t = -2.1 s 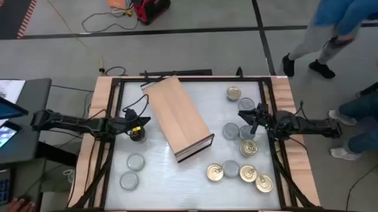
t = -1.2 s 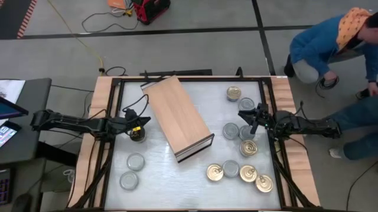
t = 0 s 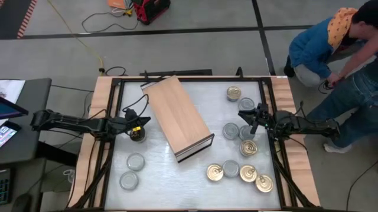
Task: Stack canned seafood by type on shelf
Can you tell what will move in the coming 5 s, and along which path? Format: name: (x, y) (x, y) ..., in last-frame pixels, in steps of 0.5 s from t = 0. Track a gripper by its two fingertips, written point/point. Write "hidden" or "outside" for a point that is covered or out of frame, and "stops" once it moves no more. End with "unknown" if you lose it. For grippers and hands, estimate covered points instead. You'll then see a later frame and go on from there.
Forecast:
robot's left gripper: (150, 119)/(150, 119) (150, 119)/(150, 119) (150, 119)/(150, 119) (154, 122)/(154, 122) (154, 127)/(154, 128) (152, 122)/(153, 125) (152, 121)/(153, 126) (153, 121)/(153, 125) (153, 126)/(153, 131) stops
robot's right gripper: (238, 114)/(239, 111) (238, 114)/(239, 111) (238, 114)/(239, 112) (239, 115)/(240, 112) (237, 112)/(238, 109) (238, 107)/(241, 104) (231, 113)/(234, 108) (229, 135)/(230, 130) (230, 141)/(230, 135) (230, 139)/(231, 133) (229, 143)/(230, 142)

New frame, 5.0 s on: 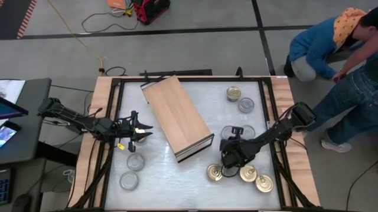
silver seafood can: (229, 133) (229, 136) (228, 139) (228, 141) (228, 140) (229, 136) (230, 132) (230, 127) (230, 123) stops
robot's right gripper: (229, 143)/(230, 142) (229, 147)/(229, 146) (229, 148)/(229, 147) (228, 139)/(229, 134) (228, 136)/(229, 133) (228, 136)/(229, 135) (230, 128)/(230, 128) (237, 116)/(238, 114) (229, 125)/(235, 117) (224, 134)/(233, 126) (230, 134)/(233, 128)

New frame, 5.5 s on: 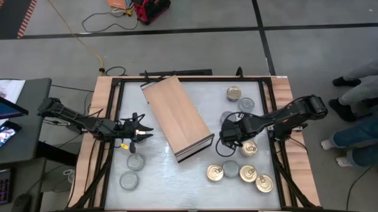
silver seafood can: (229, 120) (229, 120) (229, 120) (229, 126) (226, 133) (225, 137) (225, 138) (226, 139) (226, 139) hidden hidden
robot's right gripper: (233, 129)/(234, 127) (229, 130)/(231, 121) (231, 128)/(231, 125) (230, 135)/(230, 134) (228, 141)/(228, 140) (228, 142)/(228, 140) (226, 133)/(227, 128) (226, 132)/(226, 129) (228, 131)/(228, 130) (233, 121)/(233, 120) (237, 112)/(238, 108)

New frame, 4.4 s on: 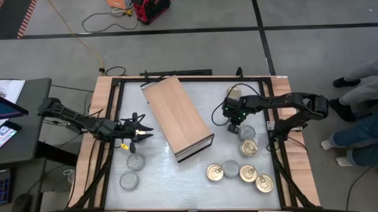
silver seafood can: hidden hidden hidden hidden hidden hidden (195, 97) (174, 97) (168, 97) stops
robot's left gripper: (153, 130)/(153, 135) (153, 130)/(153, 135) (153, 131)/(153, 135) (153, 129)/(153, 133) (152, 139)/(151, 143) (150, 122)/(150, 126) (150, 118)/(151, 121) (150, 110)/(151, 113) (154, 97)/(157, 105) (163, 96)/(167, 106) (162, 97)/(164, 102)
robot's right gripper: (232, 122)/(232, 122) (238, 112)/(239, 109) (236, 124)/(236, 112) (237, 126)/(237, 115) (235, 123)/(235, 117) (228, 106)/(229, 99) (195, 99)/(195, 92) (176, 100)/(175, 93) (172, 99)/(170, 93) (171, 101)/(170, 94) (173, 103)/(171, 94)

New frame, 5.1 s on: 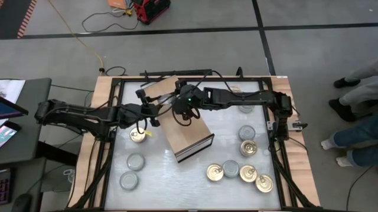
silver seafood can: (167, 98) (161, 89) (164, 92) (166, 96) stops
silver seafood can: (246, 105) (246, 105) (246, 105) hidden hidden (246, 105) hidden hidden hidden hidden (231, 113)
robot's left gripper: (162, 97)/(164, 102) (156, 87)/(159, 92) (160, 91)/(162, 97) (160, 97)/(162, 109) (166, 98)/(169, 110) (170, 111)/(172, 123) (165, 123)/(167, 134) (159, 124)/(162, 135) (159, 124)/(162, 135) (159, 124)/(162, 134) (160, 129)/(162, 139)
robot's right gripper: (174, 104)/(172, 94) (187, 103)/(186, 91) (192, 113)/(191, 100) (201, 110)/(201, 97) (219, 114)/(222, 102) (235, 109)/(241, 101) (243, 113)/(248, 104) (242, 112)/(244, 108) (240, 117)/(240, 117) (234, 123)/(234, 123) (230, 116)/(231, 106)

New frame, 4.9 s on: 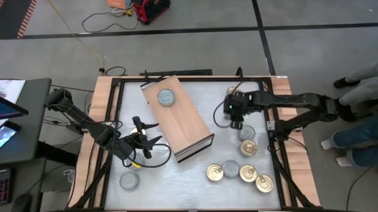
silver seafood can: (232, 113) (229, 113) (226, 113) (218, 96) (198, 97) (184, 105) (182, 112) (180, 111) (168, 100) (164, 94) (164, 95)
robot's left gripper: (159, 125)/(162, 136) (158, 131)/(158, 143) (157, 127)/(159, 139) (160, 110)/(162, 118) (168, 112)/(168, 118) (176, 114)/(174, 115) (179, 117)/(177, 116) (179, 116)/(178, 116) (167, 104)/(167, 107) (164, 95)/(164, 100) (166, 96)/(165, 103)
robot's right gripper: (230, 116)/(231, 109) (229, 118)/(229, 107) (230, 116)/(230, 111) (222, 98)/(223, 93) (200, 99)/(200, 95) (188, 107)/(188, 105) (186, 114)/(185, 111) (184, 113)/(183, 109) (196, 89)/(197, 83) (195, 98)/(196, 92) (197, 106)/(198, 98)

